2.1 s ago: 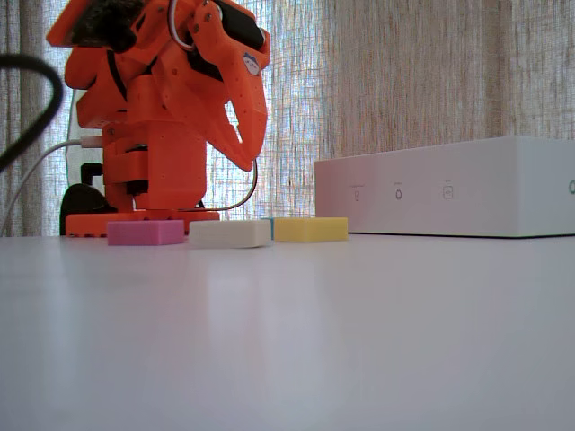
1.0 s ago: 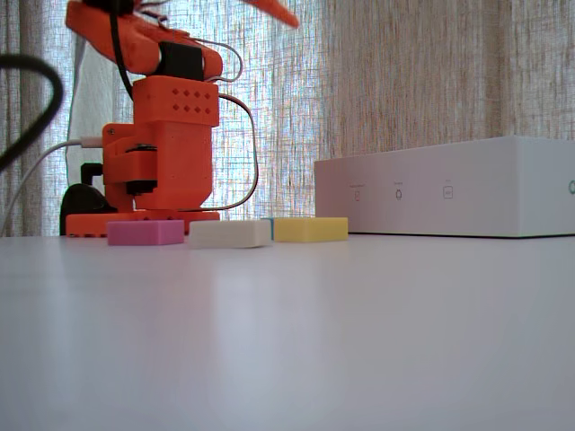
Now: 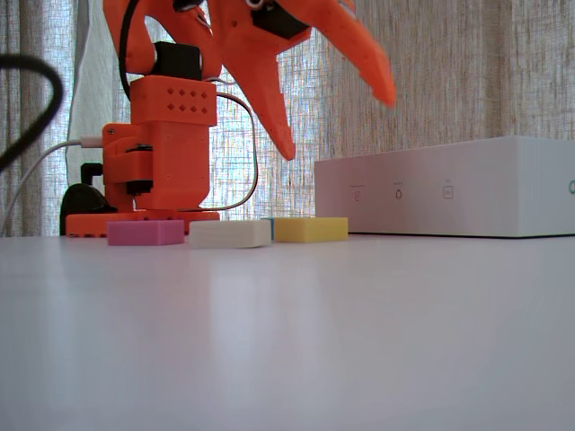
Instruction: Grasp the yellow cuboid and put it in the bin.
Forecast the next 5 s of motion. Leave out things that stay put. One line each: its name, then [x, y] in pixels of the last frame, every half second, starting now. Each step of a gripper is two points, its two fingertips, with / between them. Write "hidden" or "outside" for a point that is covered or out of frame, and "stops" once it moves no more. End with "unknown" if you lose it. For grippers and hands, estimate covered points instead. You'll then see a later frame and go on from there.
yellow cuboid: [311, 230] [311, 230] [311, 230] [306, 230] [299, 230] [292, 230] [288, 218] hidden [447, 105] [441, 132] hidden
orange gripper: [290, 159]/[392, 106] [277, 191]/[376, 154] [263, 223]/[361, 202] [265, 231]/[346, 223] [272, 231]/[326, 236] [275, 230]/[315, 235] [271, 217]/[309, 222] outside [433, 120]/[458, 92] [439, 104]/[480, 67] [389, 40]/[413, 0]

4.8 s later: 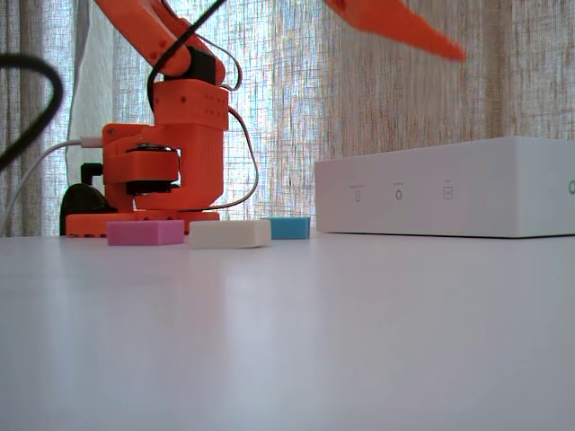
orange gripper: [464, 57]/[494, 0] [278, 14]/[292, 0] [242, 110]/[252, 98] [221, 168]/[226, 158] stops

